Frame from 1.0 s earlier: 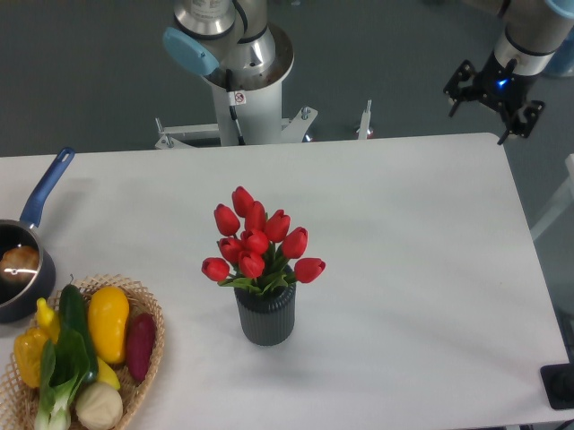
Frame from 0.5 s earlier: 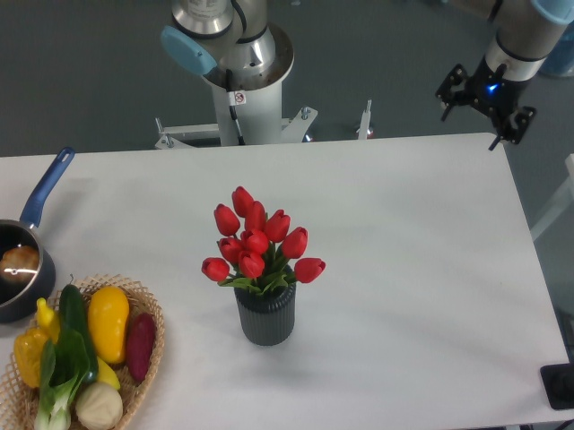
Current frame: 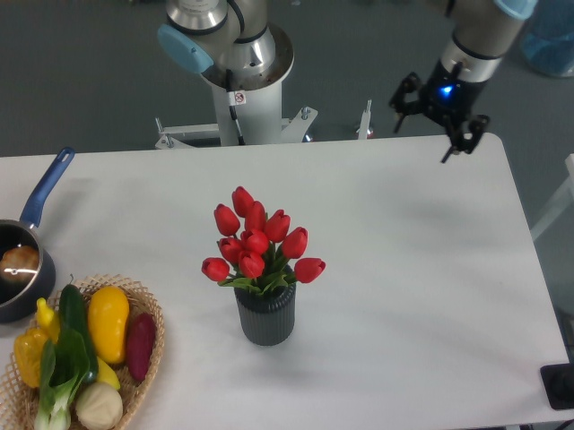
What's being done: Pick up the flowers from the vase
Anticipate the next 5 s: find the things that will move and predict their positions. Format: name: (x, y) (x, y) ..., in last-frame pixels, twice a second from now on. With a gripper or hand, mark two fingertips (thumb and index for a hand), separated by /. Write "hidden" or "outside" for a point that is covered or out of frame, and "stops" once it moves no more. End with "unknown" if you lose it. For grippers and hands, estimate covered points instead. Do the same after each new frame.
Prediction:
gripper: (441, 159)/(397, 131) (362, 181)/(322, 149) (302, 209)/(264, 171) (292, 236)/(254, 194) (304, 246)/(266, 205) (300, 264)/(263, 222) (299, 272)/(262, 231) (287, 279)/(253, 240) (277, 271)/(262, 255) (271, 262)/(268, 259) (268, 252)/(267, 251)

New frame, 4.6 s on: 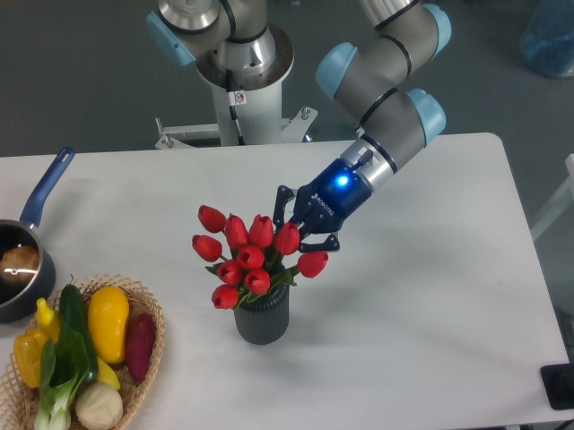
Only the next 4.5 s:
red tulip bouquet: (255, 255) (253, 245) (252, 235) (253, 222) (254, 209) (284, 199) (336, 192) (387, 199) (425, 212) (422, 211)
dark grey ribbed vase: (259, 298) (259, 298) (259, 298) (259, 298) (259, 298) (259, 298) (259, 298) (259, 298) (259, 298) (217, 300)
human hand: outside outside outside outside outside outside outside outside (230, 324)/(297, 317) (194, 326)/(253, 314)
gripper: (270, 260)/(268, 257) (267, 250)/(266, 249) (263, 234)/(263, 234) (262, 221)/(262, 221) (263, 214)/(263, 214) (261, 196)/(261, 196) (312, 182)/(312, 182) (378, 188)/(378, 188) (411, 190)/(411, 190) (424, 184)/(423, 183)

